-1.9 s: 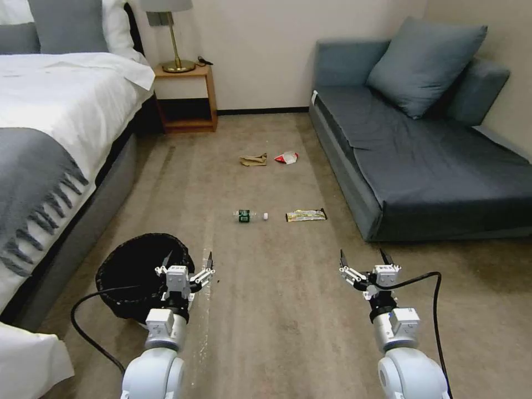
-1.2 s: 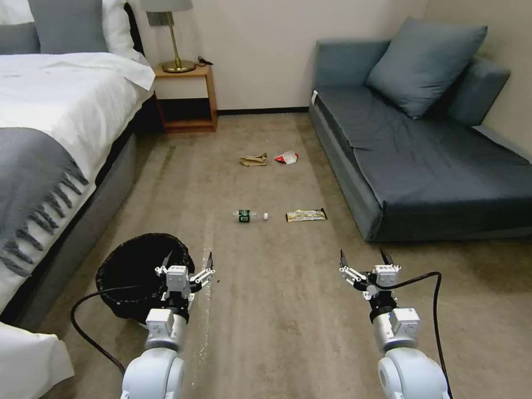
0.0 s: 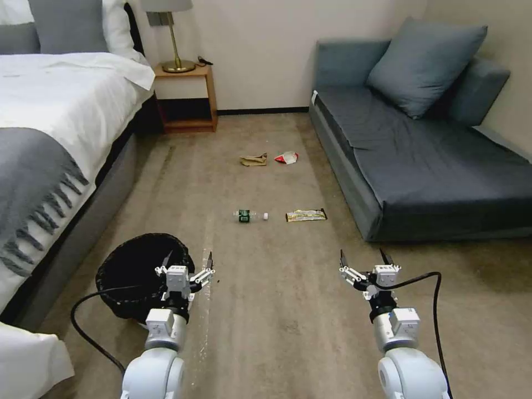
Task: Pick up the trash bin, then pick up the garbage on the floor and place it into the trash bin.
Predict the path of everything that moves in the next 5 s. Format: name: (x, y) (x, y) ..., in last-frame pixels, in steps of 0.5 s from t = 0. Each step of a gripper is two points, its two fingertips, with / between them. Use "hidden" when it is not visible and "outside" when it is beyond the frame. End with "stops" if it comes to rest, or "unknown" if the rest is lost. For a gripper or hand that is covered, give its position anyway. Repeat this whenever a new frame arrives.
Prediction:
robot's left gripper: (174, 253)/(211, 254) (158, 247)/(197, 245) (139, 236)/(180, 228) (137, 245)/(177, 237) (126, 247)/(165, 238) (77, 272)/(118, 257) (73, 280)/(114, 266) (80, 285)/(119, 272) (87, 289)/(123, 276) (96, 290)/(114, 283) (108, 277)/(112, 275)
robot's right gripper: (381, 250)/(343, 251) (368, 259)/(328, 261) (364, 270)/(320, 274) (365, 273)/(321, 276) (367, 275)/(326, 277) (368, 273)/(327, 274) (369, 274)/(328, 274) (372, 274)/(331, 275) (371, 275)/(329, 277) (369, 275)/(327, 278) (375, 277)/(333, 282)

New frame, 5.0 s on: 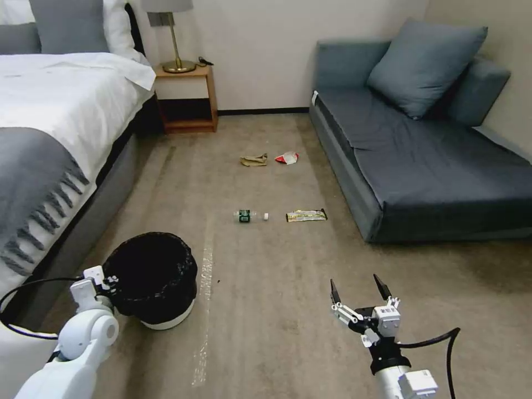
trash bin with black liner: (150, 279) (137, 267) (137, 254) (130, 259) (127, 262) (125, 262) (124, 262) (124, 260) (122, 260) (121, 260) (116, 258)
clear plastic bottle with green label: (250, 216) (250, 216) (250, 216) (250, 216) (250, 218) (249, 226) (248, 239) (247, 257) (246, 273) (245, 292) (244, 296)
long yellow snack wrapper: (306, 215) (306, 215) (306, 215) (306, 215) (306, 217) (307, 226) (310, 239) (313, 254) (315, 271) (318, 288) (318, 291)
crumpled brown paper bag: (254, 160) (254, 160) (254, 160) (254, 160) (254, 162) (253, 166) (253, 174) (252, 183) (251, 192) (250, 202) (249, 204)
robot's left gripper: (108, 277)/(112, 275) (96, 253)/(99, 252) (92, 243)/(95, 243) (84, 248)/(87, 247) (82, 253)/(86, 253) (81, 254)/(85, 253) (81, 252)/(84, 251) (80, 250)/(84, 249) (80, 249)/(83, 249) (78, 251)/(81, 250) (69, 248)/(72, 247)
robot's right gripper: (375, 277)/(333, 282) (373, 272)/(330, 276) (370, 271)/(329, 275) (368, 270)/(328, 274) (363, 271)/(324, 275) (360, 270)/(322, 274) (358, 268)/(320, 272) (355, 266)/(318, 270) (353, 265)/(316, 270) (350, 268)/(313, 273) (351, 260)/(315, 268)

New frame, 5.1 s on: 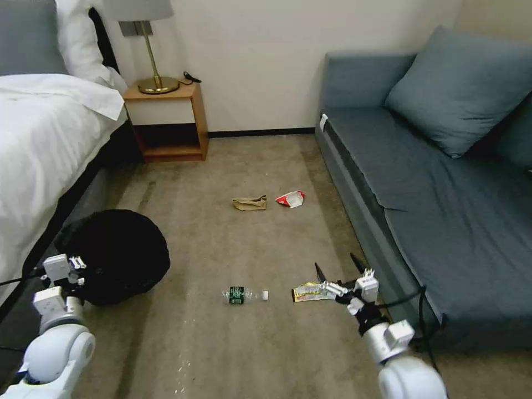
trash bin with black liner: (115, 257) (113, 264) (111, 267) (109, 269) (105, 273) (106, 273) (110, 272) (110, 273) (119, 269) (128, 266) (136, 263)
clear plastic bottle with green label: (244, 296) (244, 296) (244, 296) (244, 296) (244, 296) (244, 296) (244, 296) (244, 297) (210, 269) (176, 242) (148, 223)
robot's left gripper: (69, 248)/(72, 247) (67, 256)/(71, 255) (73, 254)/(76, 253) (69, 257)/(73, 256) (57, 265)/(61, 264) (61, 266)/(64, 265) (63, 264)/(66, 263) (63, 265)/(66, 264) (63, 263)/(66, 262) (72, 259)/(75, 258) (89, 255)/(92, 254)
robot's right gripper: (352, 255)/(317, 264) (328, 217)/(304, 234) (268, 208)/(250, 229) (237, 257)/(224, 284) (229, 275)/(219, 304) (239, 278)/(231, 306) (242, 282)/(235, 307) (239, 292)/(236, 303) (241, 294)/(238, 301) (214, 239)/(210, 246) (143, 226)/(135, 231)

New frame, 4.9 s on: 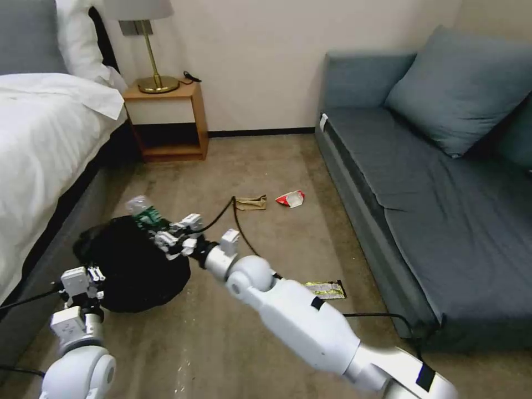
clear plastic bottle with green label: (150, 219) (141, 235) (136, 253) (137, 270) (138, 278) stops
long yellow snack wrapper: (318, 291) (318, 291) (318, 291) (318, 291) (318, 291) (318, 291) (318, 291) (318, 291) (318, 291) (317, 292) (285, 277)
robot's left gripper: (87, 256)/(90, 255) (95, 252)/(98, 251) (98, 253)/(101, 252) (96, 254)/(99, 253) (89, 257)/(92, 256) stops
robot's right gripper: (154, 220)/(146, 224) (134, 247)/(127, 253) (144, 243)/(128, 255) (161, 240)/(132, 266) (227, 235)/(206, 258) (286, 261)/(273, 285) (315, 278)/(303, 301) (320, 280)/(308, 302) (320, 285)/(310, 304) (316, 292)/(312, 300) (310, 287)/(310, 287)

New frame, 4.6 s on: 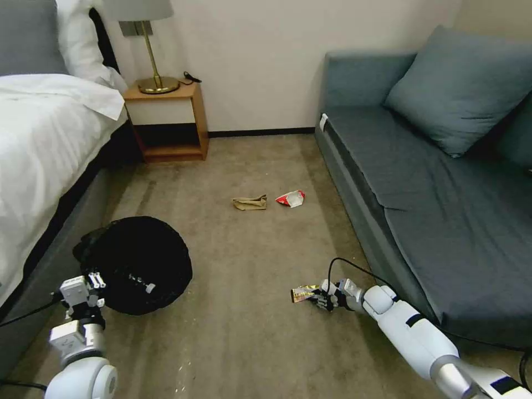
trash bin with black liner: (136, 265) (139, 265) (142, 264) (144, 263) (145, 262) (146, 260) (144, 260) (137, 263) (134, 269) stops
clear plastic bottle with green label: (136, 279) (139, 279) (142, 279) (144, 277) (145, 276) (147, 274) (144, 274) (137, 276) (134, 281) stops
long yellow snack wrapper: (317, 292) (277, 273) (236, 254) (174, 245) (142, 243) (146, 249) (154, 256) (161, 255) (161, 259) stops
robot's left gripper: (88, 260)/(91, 259) (88, 260)/(91, 259) (93, 260)/(97, 259) (98, 255)/(101, 255) (100, 256)/(103, 255) (101, 253)/(104, 252) (100, 255)/(103, 254) (89, 260)/(92, 259) (87, 267)/(90, 266) stops
robot's right gripper: (316, 293)/(313, 298) (307, 286)/(306, 286) (258, 257)/(258, 257) (180, 237)/(180, 237) (139, 237)/(139, 238) (150, 247)/(145, 251) (164, 240)/(143, 259) (240, 204)/(213, 217) (282, 226)/(256, 235) (286, 230)/(261, 238) (286, 232)/(261, 240)

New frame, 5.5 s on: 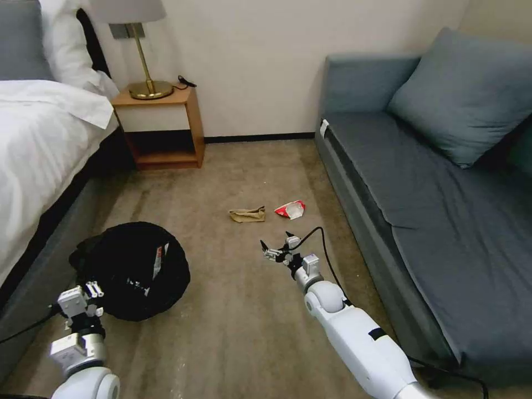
trash bin with black liner: (132, 270) (132, 271) (132, 272) (131, 273) (131, 271) (130, 270) (128, 272) (126, 273) (124, 275) stops
clear plastic bottle with green label: (133, 283) (133, 283) (132, 284) (132, 285) (132, 284) (131, 282) (129, 285) (127, 286) (125, 289) stops
long yellow snack wrapper: (160, 260) (159, 261) (159, 262) (159, 263) (158, 262) (157, 261) (155, 263) (154, 263) (152, 265) stops
crumpled brown paper bag: (248, 215) (247, 228) (247, 241) (246, 254) (245, 270) (245, 281) (245, 283) (245, 283) (247, 282) (246, 285) (244, 286)
robot's left gripper: (85, 269)/(88, 268) (84, 269)/(87, 268) (85, 270)/(88, 269) (84, 271)/(87, 270) (83, 269)/(86, 267) (83, 267)/(86, 266) (80, 271)/(83, 269) (78, 270)/(81, 269) (75, 274)/(79, 273) stops
robot's right gripper: (287, 232)/(262, 241) (284, 234)/(260, 242) (285, 235)/(260, 244) (283, 236)/(258, 246) (280, 237)/(256, 247) (272, 238)/(249, 252) (256, 239)/(240, 258) (256, 266)/(244, 288) (258, 273)/(246, 295) (256, 280)/(250, 292) (253, 284)/(253, 284)

